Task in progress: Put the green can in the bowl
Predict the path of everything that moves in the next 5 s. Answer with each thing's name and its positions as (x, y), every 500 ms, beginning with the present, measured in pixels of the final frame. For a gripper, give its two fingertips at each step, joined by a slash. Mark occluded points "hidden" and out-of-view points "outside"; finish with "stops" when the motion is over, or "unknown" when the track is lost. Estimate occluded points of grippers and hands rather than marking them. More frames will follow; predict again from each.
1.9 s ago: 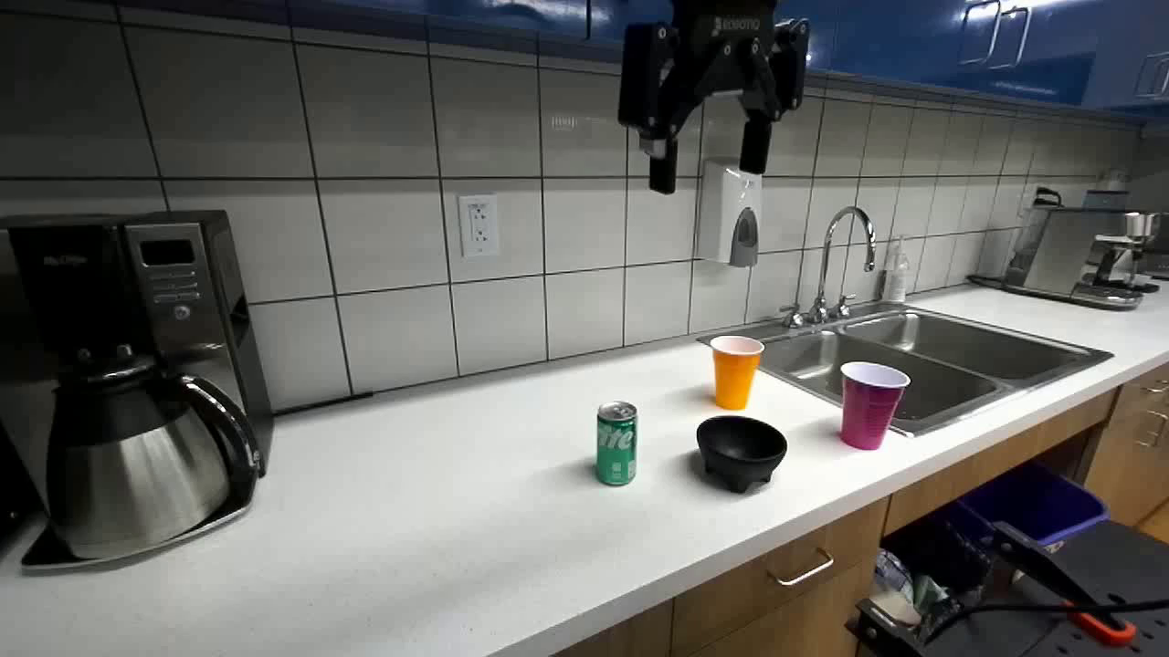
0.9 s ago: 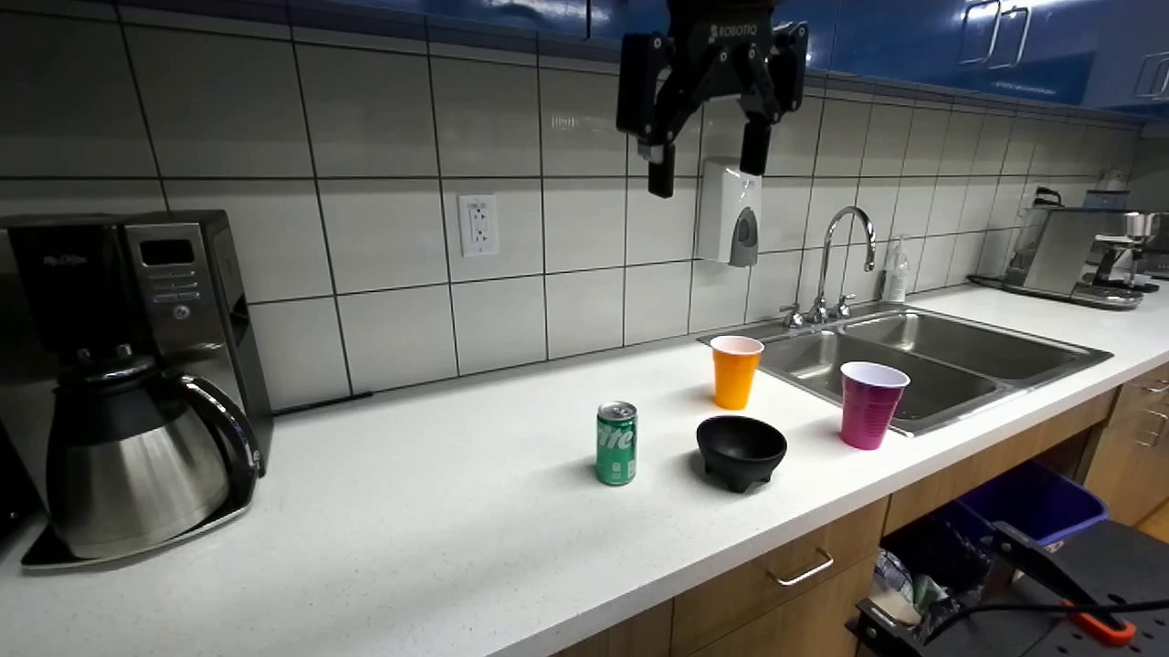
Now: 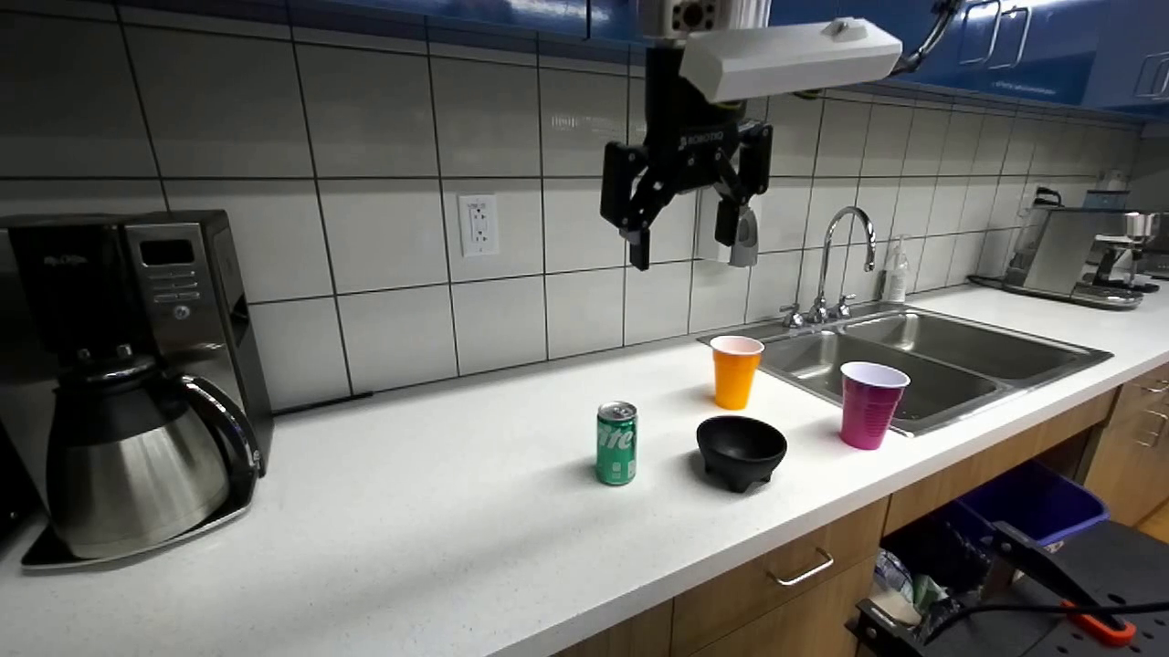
gripper: (717, 239)/(642, 263) (709, 284)/(639, 304) (691, 315)/(627, 336) (683, 336)/(623, 357) (663, 354)/(606, 373) (650, 369)/(595, 388) (643, 387)/(590, 406) (642, 402)/(589, 420) (641, 415)/(588, 432) (642, 426)/(590, 443) (639, 434)/(598, 447)

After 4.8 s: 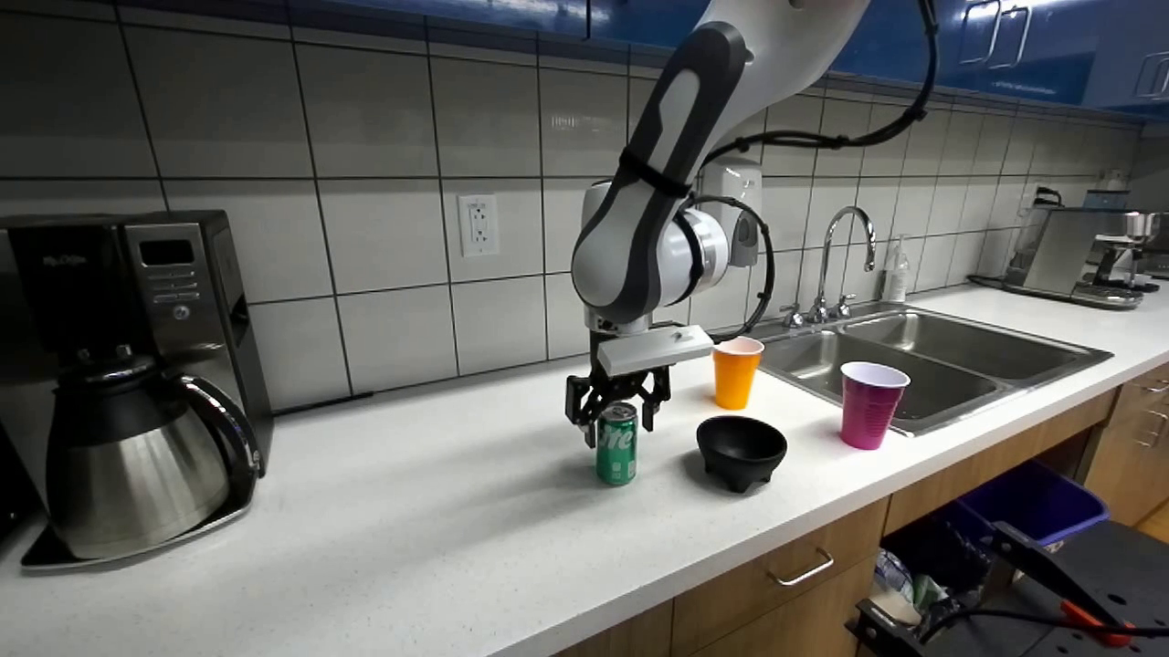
green soda can: (616, 443) (617, 443) (614, 441) (609, 428) (614, 411) (627, 398) (641, 385) (665, 378) (702, 378) (738, 380) (758, 382)
gripper: (644, 428)/(593, 444) (635, 435)/(600, 447) (631, 435)/(597, 447) (627, 424)/(593, 436) (618, 397)/(585, 410) (631, 380)/(597, 393) (652, 375)/(618, 389) (678, 371)/(645, 386) (717, 370)/(683, 384) (755, 369)/(722, 383) (775, 374)/(743, 388)

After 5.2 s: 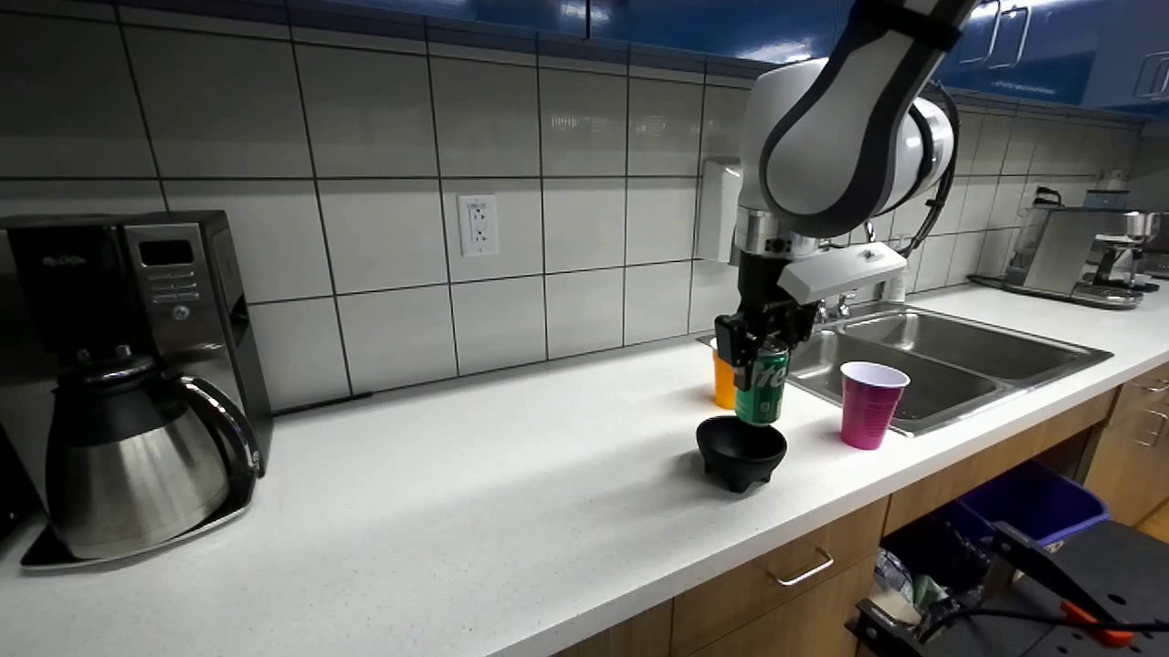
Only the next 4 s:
green soda can: (762, 383) (756, 393) (756, 407) (751, 426) (745, 436) stops
gripper: (775, 373)/(743, 387) (768, 385)/(738, 400) (767, 400)/(738, 415) (766, 415)/(737, 430) (767, 414)/(730, 433) (763, 400)/(720, 421) (752, 374)/(709, 393) (750, 376)/(705, 396) (748, 378)/(701, 400)

